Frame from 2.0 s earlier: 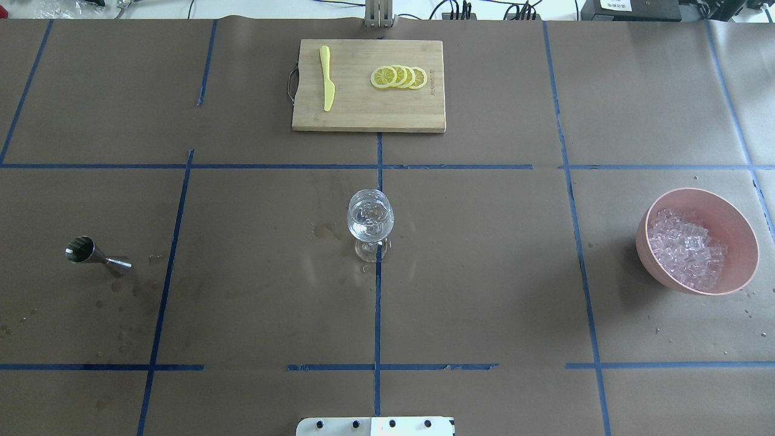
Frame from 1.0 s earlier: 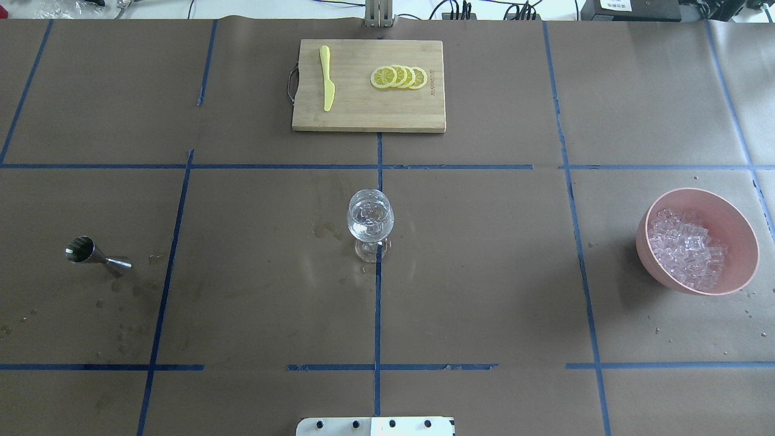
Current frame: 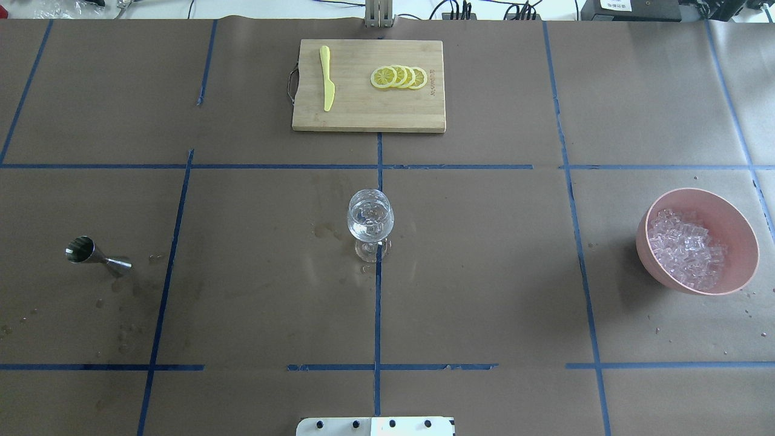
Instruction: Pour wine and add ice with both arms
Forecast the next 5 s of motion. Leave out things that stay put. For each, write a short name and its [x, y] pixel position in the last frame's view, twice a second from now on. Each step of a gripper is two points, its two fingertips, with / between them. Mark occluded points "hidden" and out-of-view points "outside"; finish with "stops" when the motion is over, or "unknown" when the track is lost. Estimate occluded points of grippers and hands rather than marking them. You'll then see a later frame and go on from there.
robot's left gripper: outside outside outside [15, 255]/[39, 282] [27, 263]/[54, 290] [51, 272]/[85, 289] [49, 267]/[87, 278] [63, 267]/[103, 276] [78, 259]/[122, 268] [73, 251]/[116, 259] [75, 246]/[117, 254]

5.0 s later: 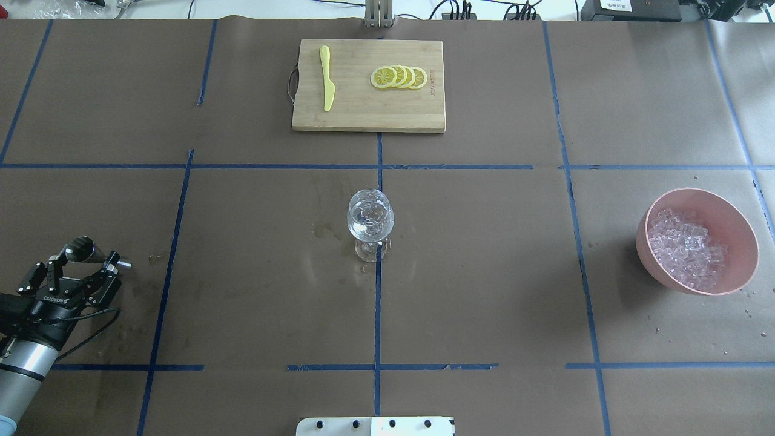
steel jigger: [96, 254] [96, 254] [94, 254] [95, 251] [120, 248] [172, 227] [208, 215] [231, 211] [276, 207] [314, 201] [324, 194]
robot's left gripper: [74, 246]/[116, 254] [87, 248]/[123, 255] [106, 248]/[118, 250] [103, 244]/[113, 246] [136, 241]/[145, 245] [188, 221]/[198, 226] [224, 205]/[234, 213] [241, 208]/[251, 216] [284, 203]/[294, 211] [310, 197]/[319, 206] [316, 188]/[324, 197]

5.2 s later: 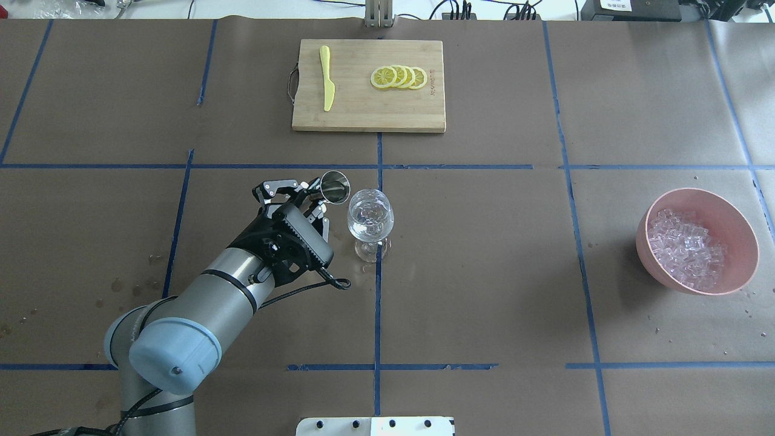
steel jigger: [327, 191] [336, 188] [338, 190] [339, 189] [334, 183] [331, 177] [330, 179] [313, 180] [278, 175] [233, 174] [150, 191]
robot's left gripper: [317, 183]/[325, 193] [324, 178]/[330, 188] [325, 178]/[330, 189] [331, 175]/[333, 186] [326, 169]/[326, 180] [332, 163]/[330, 174] [331, 169]/[327, 179] [326, 157]/[322, 168] [293, 146]/[295, 158] [222, 167]/[228, 178] [142, 194]/[151, 203]

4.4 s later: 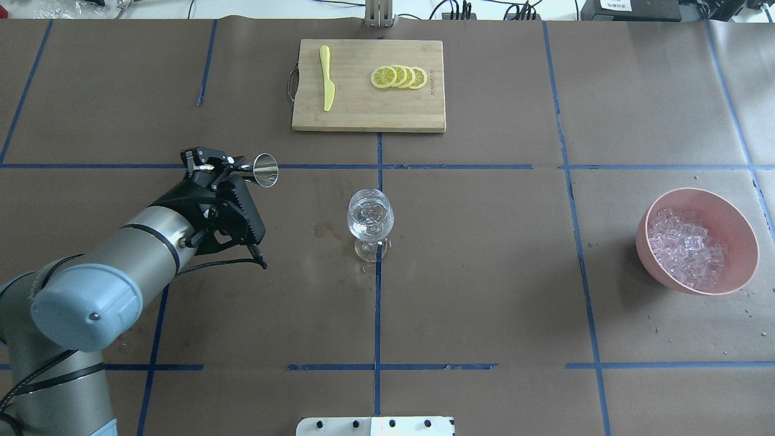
steel jigger: [251, 171] [168, 187] [86, 204] [76, 213] [78, 224] [86, 236] [85, 241] [86, 248] [94, 253] [100, 257] [102, 260]
robot's left gripper: [239, 162]/[244, 173] [158, 187]/[167, 197] [90, 202]/[101, 209] [74, 209]/[85, 214] [93, 230]/[103, 234] [97, 235]/[107, 238] [94, 238]/[104, 240] [98, 246]/[108, 248] [105, 249]/[116, 251] [110, 252]/[121, 254] [113, 256]/[123, 258]

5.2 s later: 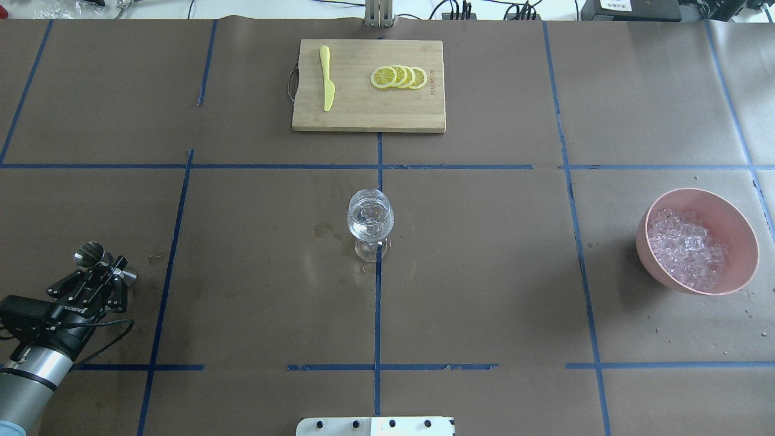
clear ice cube: [685, 246] [685, 246] [685, 246] [685, 246] [685, 246] [685, 246] [685, 246] [685, 246] [685, 246] [685, 245] [675, 232]
robot's left gripper: [113, 257]/[124, 259] [109, 258]/[128, 262] [95, 264]/[139, 274] [87, 270]/[130, 283] [82, 285]/[123, 301] [50, 291]/[89, 315] outside/[33, 286] outside outside outside outside
robot's right gripper: outside outside outside outside outside outside [758, 231]/outside [695, 242]/[738, 240] [673, 247]/[712, 248] [683, 247]/[695, 248] [676, 237]/[688, 238]

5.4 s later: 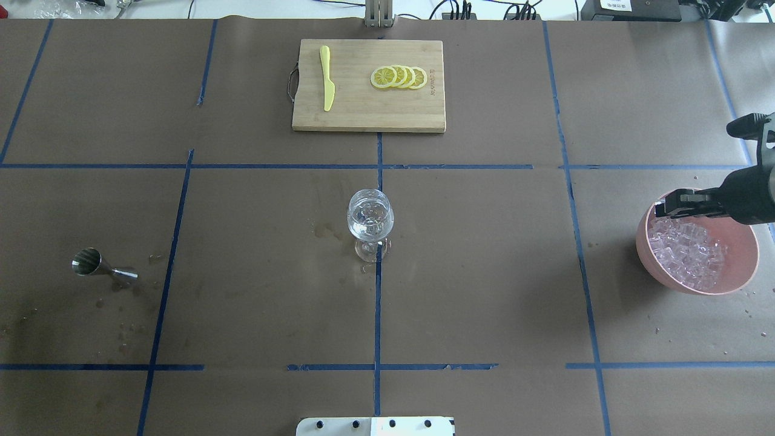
clear ice cube: [658, 211] [526, 211] [395, 211] [363, 213] [367, 215] stops
robot's right gripper: [651, 212]/[662, 213] [525, 201]/[536, 206] [380, 213]/[393, 220] [354, 203]/[367, 211] [357, 195]/[373, 205] [366, 180]/[412, 211] [496, 177]/[545, 198] [656, 151]/[706, 158] outside outside outside

